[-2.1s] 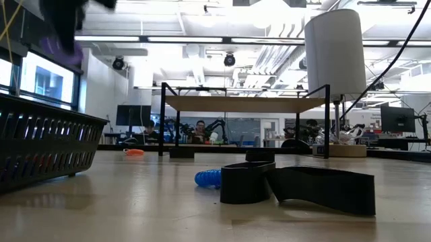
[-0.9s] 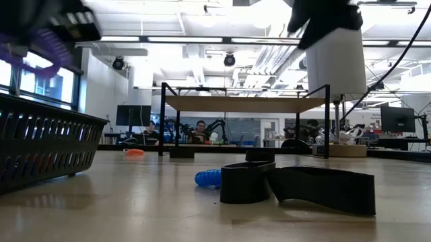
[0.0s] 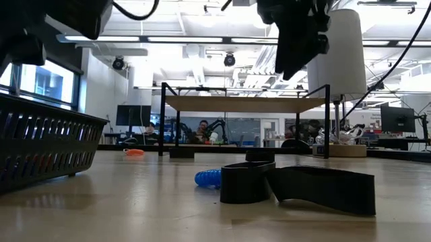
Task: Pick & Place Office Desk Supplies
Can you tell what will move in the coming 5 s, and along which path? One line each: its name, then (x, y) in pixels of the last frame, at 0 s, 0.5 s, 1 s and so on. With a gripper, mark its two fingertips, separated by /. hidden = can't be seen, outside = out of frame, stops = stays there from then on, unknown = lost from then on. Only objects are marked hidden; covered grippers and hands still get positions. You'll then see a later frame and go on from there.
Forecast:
black rubber band: (260, 156) (260, 156) (260, 156) (260, 156) (259, 156) (267, 143) (311, 79) hidden hidden hidden hidden
robot's left gripper: outside outside (23, 25)/(22, 14) outside outside outside outside outside (174, 5)/outside (165, 52)/(168, 47) (143, 67)/(145, 64)
robot's right gripper: (276, 72)/(283, 78) (268, 82)/(275, 88) (261, 111)/(270, 113) (259, 145)/(268, 143) (256, 159)/(265, 156) (262, 161)/(265, 160) (292, 110)/(292, 110) outside outside outside outside

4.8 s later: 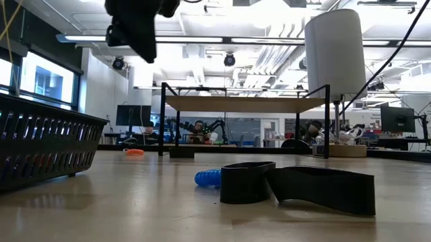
robot's left gripper: (152, 62)/(154, 58) (124, 80)/(126, 79) (109, 102)/(112, 102) (117, 121)/(121, 121) (106, 106)/(110, 105) (101, 107)/(106, 107) (102, 106)/(112, 106) (116, 109)/(121, 104) (112, 132)/(117, 128) (120, 145)/(127, 139) (127, 140)/(135, 137)

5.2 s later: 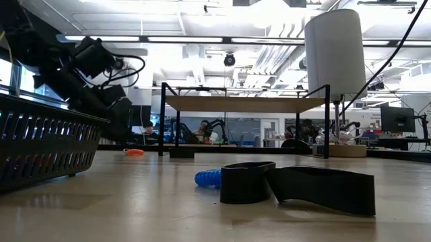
orange spiral wristband: (134, 152) (137, 152) (140, 152) (131, 130) (104, 73) (62, 63) (12, 85) (20, 85) (10, 90) (6, 105) (6, 125)
robot's left gripper: (127, 140)/(134, 138) (131, 152)/(139, 151) (127, 164)/(130, 164) (128, 156)/(129, 155) (108, 91)/(109, 90) outside outside (15, 86)/(23, 76) (4, 87)/(18, 74) (15, 91)/(24, 71) outside
robot's right gripper: outside outside outside outside outside outside outside/(425, 82) outside outside outside outside/(308, 2)

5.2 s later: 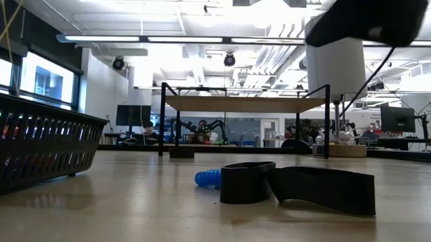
robot's right gripper: outside/(308, 45) (273, 47)/(289, 112) (299, 166)/(311, 180) (309, 160)/(314, 180) (305, 198)/(305, 198) outside/(310, 215) (330, 230)/(328, 229) outside outside outside outside

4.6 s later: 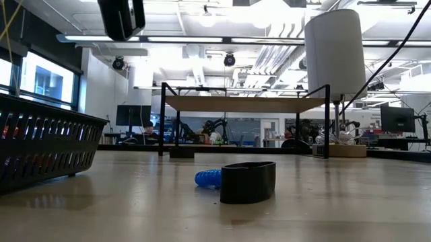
black rubber band: (182, 153) (182, 153) (182, 153) (182, 153) (182, 153) (182, 153) (182, 153) (180, 153) (176, 150) (170, 148) (164, 149)
robot's left gripper: outside outside (185, 13)/outside (183, 76)/(190, 68) (173, 127)/(192, 116) (183, 130)/(201, 118) (181, 129)/(198, 124) (177, 139)/(195, 136) (173, 155)/(191, 155) (173, 156)/(181, 157) (174, 139)/(174, 139)

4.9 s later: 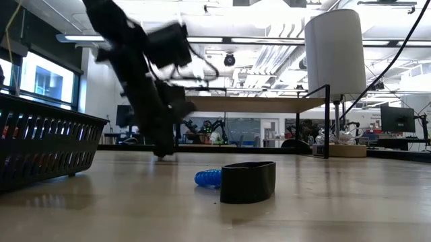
robot's left gripper: (172, 152)/(172, 152) (189, 12)/(189, 12) outside outside outside outside outside outside outside outside outside
robot's right gripper: outside outside outside/(334, 2) outside outside outside outside outside outside outside outside

